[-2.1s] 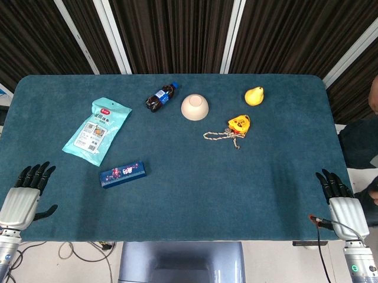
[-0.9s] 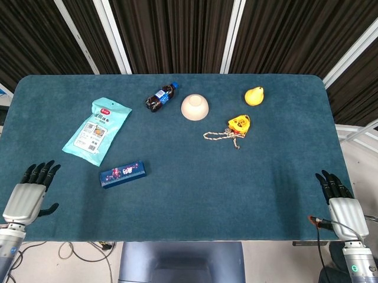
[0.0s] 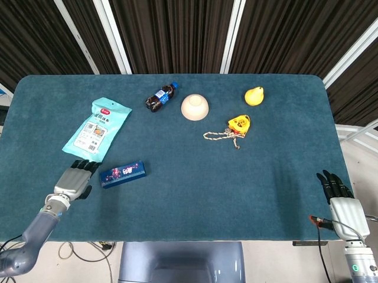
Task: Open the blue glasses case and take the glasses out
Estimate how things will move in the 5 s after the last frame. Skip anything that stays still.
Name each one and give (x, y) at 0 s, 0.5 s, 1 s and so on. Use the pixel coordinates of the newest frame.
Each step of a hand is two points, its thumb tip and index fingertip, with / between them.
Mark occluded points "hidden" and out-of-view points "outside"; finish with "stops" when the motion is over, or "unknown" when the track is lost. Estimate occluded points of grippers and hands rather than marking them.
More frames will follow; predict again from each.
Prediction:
blue glasses case: (123, 175) (128, 176) (134, 180) stops
left robot hand: (91, 186)/(101, 163) (101, 197)/(113, 173) (117, 214)/(132, 192) (133, 208)/(150, 185) (137, 192)/(154, 170) (125, 187)/(140, 165) (114, 187)/(127, 165) (107, 189)/(119, 168) (107, 188)/(119, 159) (111, 185)/(126, 157) (112, 184)/(129, 158)

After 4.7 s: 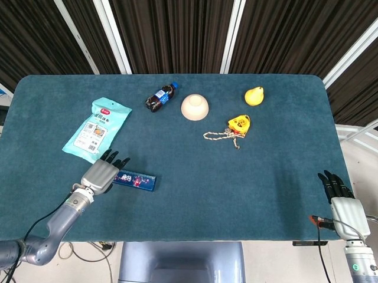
blue glasses case: (133, 180) (133, 180) (133, 180) (133, 180) (134, 179) (134, 178) (136, 177) (136, 176) (138, 171) stops
left robot hand: (112, 185)/(129, 159) (112, 183)/(129, 158) (113, 183)/(129, 158) (115, 182)/(131, 159) (116, 182)/(132, 159) (117, 181)/(132, 158) (119, 177)/(133, 155) (125, 167)/(138, 144) (124, 166)/(136, 143) (108, 176)/(120, 153) (105, 186)/(118, 166)

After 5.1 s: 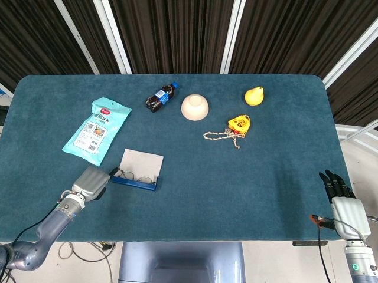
blue glasses case: (138, 170) (134, 171) (125, 188) (126, 195) (126, 196) (125, 197) (112, 206) (106, 213) stops
thin-framed glasses: (136, 178) (134, 180) (133, 191) (135, 195) (136, 195) (134, 196) (119, 198) (108, 202) (105, 204) stops
left robot hand: (106, 188)/(119, 169) (102, 194)/(112, 179) (111, 217)/(123, 204) (128, 212)/(145, 194) (135, 196)/(151, 180) (134, 192)/(148, 177) (109, 191)/(119, 177) (88, 199)/(98, 184) (82, 198)/(91, 180) (94, 198)/(100, 181) (103, 202)/(107, 188)

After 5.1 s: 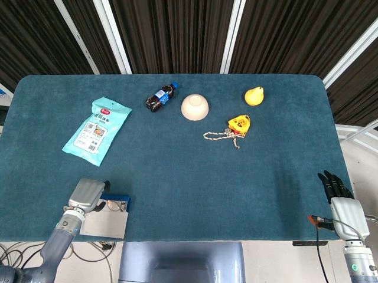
blue glasses case: (106, 216) (106, 216) (106, 216) (106, 209) (116, 190) (126, 179) (124, 176) stops
thin-framed glasses: (105, 205) (105, 205) (105, 205) (106, 198) (116, 181) (127, 171) (125, 169) (123, 177) (120, 192) stops
left robot hand: (105, 203)/(108, 190) (105, 201)/(108, 192) (105, 200)/(106, 192) (105, 193)/(107, 186) (115, 177)/(117, 169) (125, 166)/(127, 158) (124, 163)/(125, 156) (122, 164)/(123, 156) (120, 164)/(121, 154) (116, 169)/(118, 153) (107, 187)/(109, 179)

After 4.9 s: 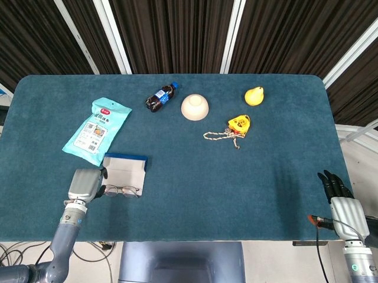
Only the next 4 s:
thin-framed glasses: (120, 191) (120, 191) (120, 191) (119, 192) (125, 190) (151, 189) (170, 193) stops
left robot hand: (105, 186)/(106, 177) (116, 190)/(118, 183) (119, 190)/(120, 185) (119, 191)/(120, 186) (125, 189)/(126, 185) (151, 187)/(152, 183) (168, 191)/(169, 183) (160, 188)/(164, 176) (99, 190)/(106, 165)

